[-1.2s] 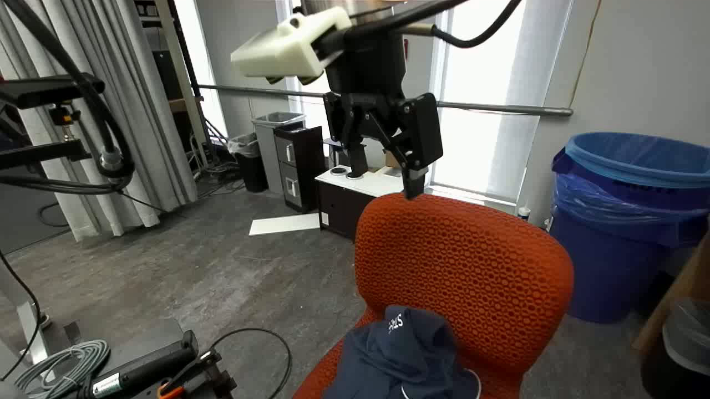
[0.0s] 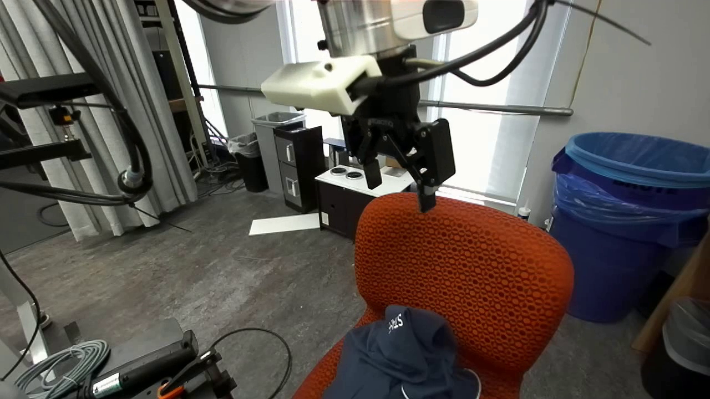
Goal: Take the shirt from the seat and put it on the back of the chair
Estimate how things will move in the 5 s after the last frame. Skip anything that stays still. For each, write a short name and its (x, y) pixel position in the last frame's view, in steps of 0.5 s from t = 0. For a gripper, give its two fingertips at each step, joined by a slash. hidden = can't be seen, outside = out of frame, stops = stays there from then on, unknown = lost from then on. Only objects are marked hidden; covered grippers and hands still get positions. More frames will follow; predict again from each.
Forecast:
navy blue hooded shirt: (401, 359) (401, 359) (401, 359) (401, 359) (401, 359) (401, 359) (401, 359) (401, 357) (402, 355) (403, 350) (406, 337)
gripper: (429, 208)/(380, 188) (424, 224)/(383, 209) (431, 253)/(394, 236) (436, 276)/(401, 259) (437, 275)/(402, 258) (429, 291)/(395, 273) (419, 316)/(391, 299) (419, 332)/(398, 321) (421, 316)/(416, 314) (430, 291)/(429, 290) (441, 260)/(440, 260)

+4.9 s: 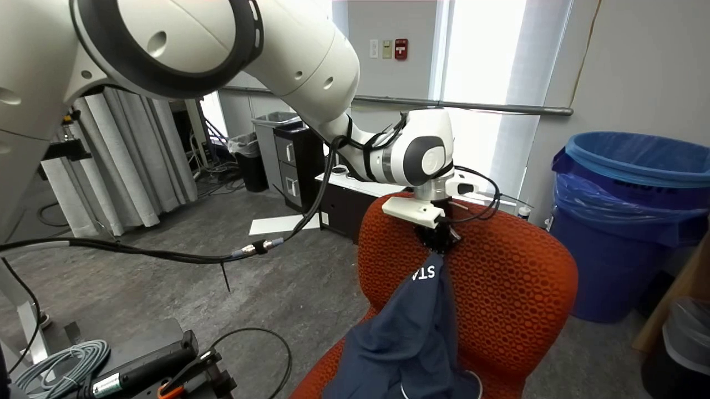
navy blue hooded shirt: (405, 339) (410, 321) (415, 304) (421, 307) (428, 310) (434, 313) (435, 312) (435, 311) (435, 311) (431, 315) (416, 331)
orange swivel chair: (455, 301) (460, 303) (466, 305) (471, 308) (477, 311) (482, 314) stops
gripper: (440, 264)/(439, 264) (447, 225)/(447, 225) (460, 176)/(460, 176) (484, 164)/(483, 163) (506, 183)/(505, 183) (509, 201)/(508, 200) (509, 202)/(508, 202) (509, 202)/(508, 202) (509, 202)/(508, 202) (509, 204)/(506, 203) (518, 207)/(498, 198)

